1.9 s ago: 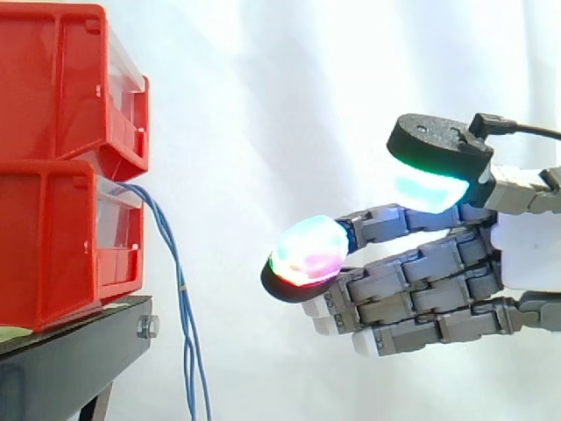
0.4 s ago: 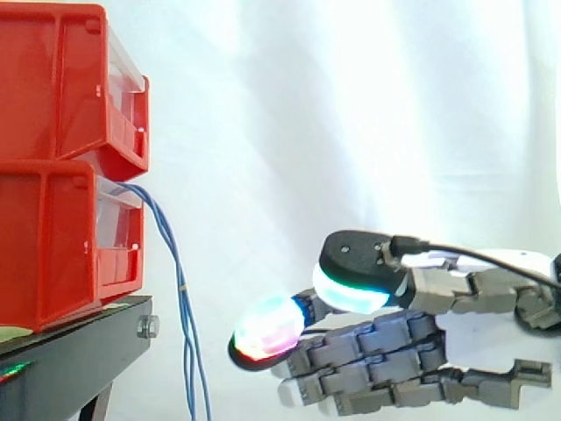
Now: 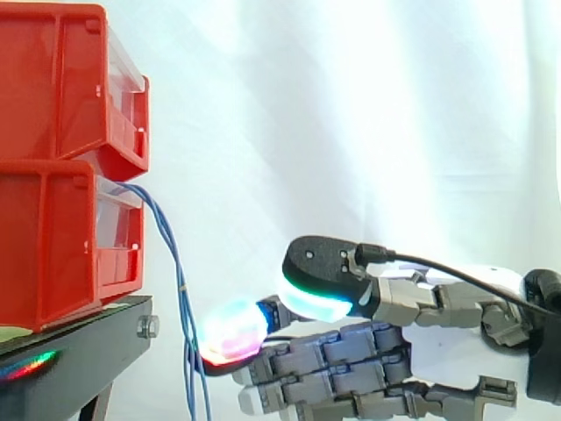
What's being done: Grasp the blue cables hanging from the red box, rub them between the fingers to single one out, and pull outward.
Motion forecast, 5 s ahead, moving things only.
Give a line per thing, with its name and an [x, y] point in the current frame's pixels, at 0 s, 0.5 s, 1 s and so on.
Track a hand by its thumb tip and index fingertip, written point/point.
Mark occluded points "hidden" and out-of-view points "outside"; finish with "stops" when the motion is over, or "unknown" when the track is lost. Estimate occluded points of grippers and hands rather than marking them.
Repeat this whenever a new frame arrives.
blue cable: [182, 289] [182, 289] [181, 289] [180, 289] [189, 286] [186, 288] [153, 291] [162, 293] [169, 292] [175, 291] [195, 288]
blue cable with yellow tag: [181, 289] [181, 289] [180, 289] [178, 289] [188, 286] [184, 288] [152, 291] [160, 293] [167, 292] [174, 291] [193, 288]
blue cable: [184, 289] [184, 289] [183, 289] [181, 289] [193, 286] [188, 288] [156, 291] [165, 293] [171, 292] [177, 291] [196, 288]
five-fingered robot hand: [288, 288]/[209, 344] [279, 281]/[196, 332] [263, 344]/[177, 388] [262, 311]/[164, 356] [264, 261]/[161, 307] [264, 263]/[163, 319] [263, 318]/[147, 372] [245, 400]/[133, 419] [231, 361]/[120, 396] [218, 323]/[107, 372] [214, 298]/[131, 356]

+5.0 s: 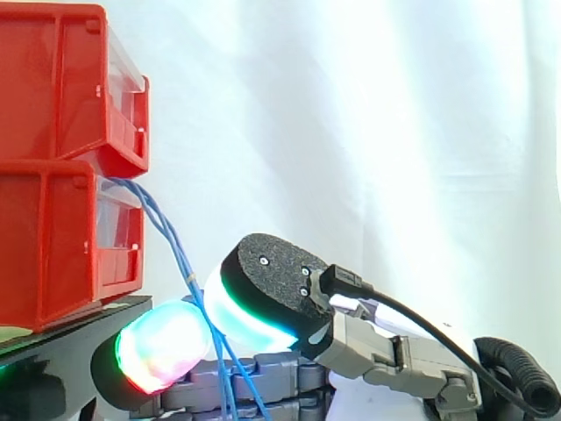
blue cable: [195, 288] [203, 286] [208, 286] [226, 279] [244, 273] [271, 259] [287, 246] [310, 225] [323, 207] [317, 174] [316, 155]
blue cable with yellow tag: [193, 288] [202, 286] [206, 286] [224, 279] [243, 273] [269, 259] [285, 246] [309, 225] [321, 206] [315, 173] [314, 155]
blue cable: [196, 288] [205, 286] [209, 286] [228, 279] [246, 273] [273, 259] [288, 246] [313, 224] [327, 206] [323, 172] [323, 153]
five-fingered robot hand: [214, 298]/[131, 356] [211, 289]/[151, 349] [213, 305]/[163, 361] [224, 286]/[178, 342] [236, 267]/[194, 322] [258, 238]/[222, 293] [271, 218]/[238, 270] [292, 189]/[259, 246] [302, 175]/[277, 226] [293, 138]/[273, 193] [286, 118]/[272, 175]

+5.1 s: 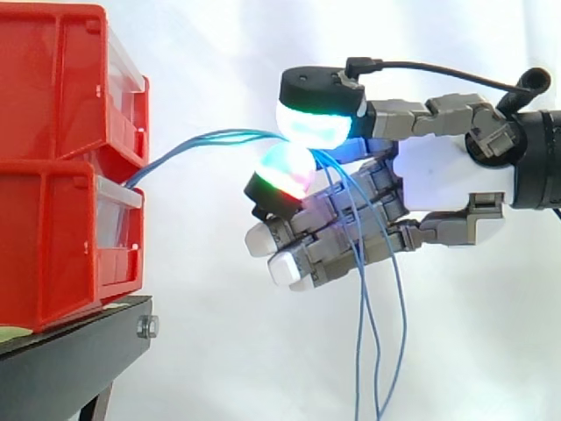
blue cable: [317, 156] [319, 158] [316, 132] [316, 130] [319, 132] [316, 121] [317, 123] [310, 140] [241, 285] [182, 286] [159, 291]
blue cable with yellow tag: [316, 156] [317, 158] [314, 132] [314, 130] [317, 132] [314, 121] [316, 123] [320, 130] [326, 135] [315, 127] [319, 133]
blue cable: [323, 154] [324, 156] [324, 129] [324, 129] [326, 132] [323, 119] [322, 121] [324, 130] [330, 135] [318, 127] [322, 133]
five-fingered robot hand: [286, 119]/[273, 175] [295, 117]/[279, 182] [286, 91]/[272, 149] [291, 100]/[268, 145] [301, 118]/[266, 144] [287, 75]/[275, 139] [286, 85]/[277, 140] [295, 100]/[276, 142] [299, 108]/[275, 142] [287, 74]/[272, 140] [289, 95]/[274, 146]

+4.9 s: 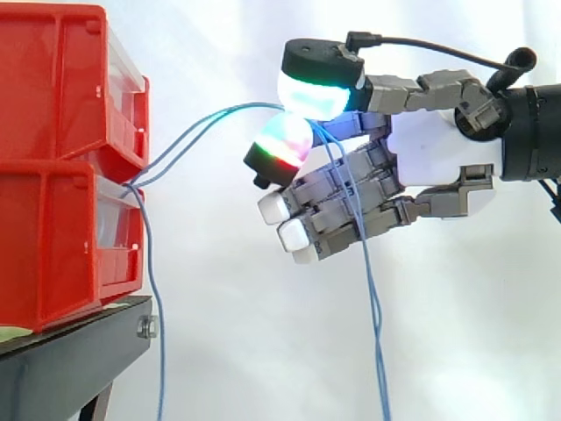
blue cable: [156, 291] [171, 289] [186, 287] [192, 287] [186, 287] [181, 288] [173, 290] [167, 291] stops
blue cable with yellow tag: [318, 131] [322, 145] [325, 159] [332, 171] [331, 159] [325, 145] [303, 160] [221, 235] [179, 276] [185, 276] [191, 275]
blue cable: [322, 130] [325, 144] [327, 159] [334, 171] [335, 158] [331, 146] [327, 144] [331, 153] [336, 159] [338, 157] [337, 175]
five-fingered robot hand: [288, 91]/[273, 144] [294, 110]/[277, 156] [300, 128]/[281, 169] [309, 149]/[285, 178] [306, 131]/[287, 170] [297, 109]/[284, 160] [302, 113]/[280, 159] [308, 127]/[285, 168] [309, 131]/[292, 173] [308, 128]/[296, 174] [314, 150]/[305, 198]

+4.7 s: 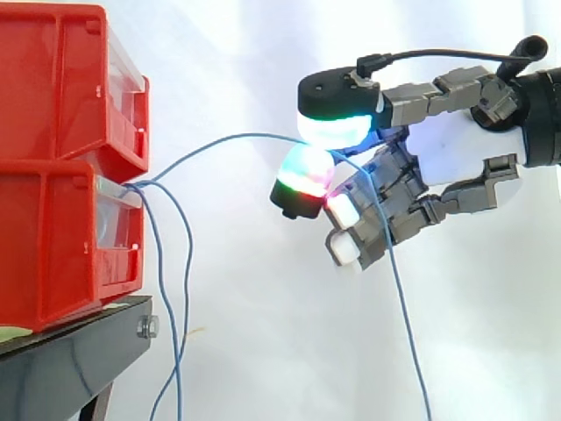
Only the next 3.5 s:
blue cable with yellow tag: [187, 276] [194, 275] [202, 274] [224, 265] stops
blue cable: [338, 156] [337, 188] [335, 220] [329, 248] [327, 244] stops
five-fingered robot hand: [307, 127]/[298, 175] [319, 164]/[310, 213] [331, 202]/[323, 252] [340, 239]/[323, 286] [338, 235]/[321, 282] stops

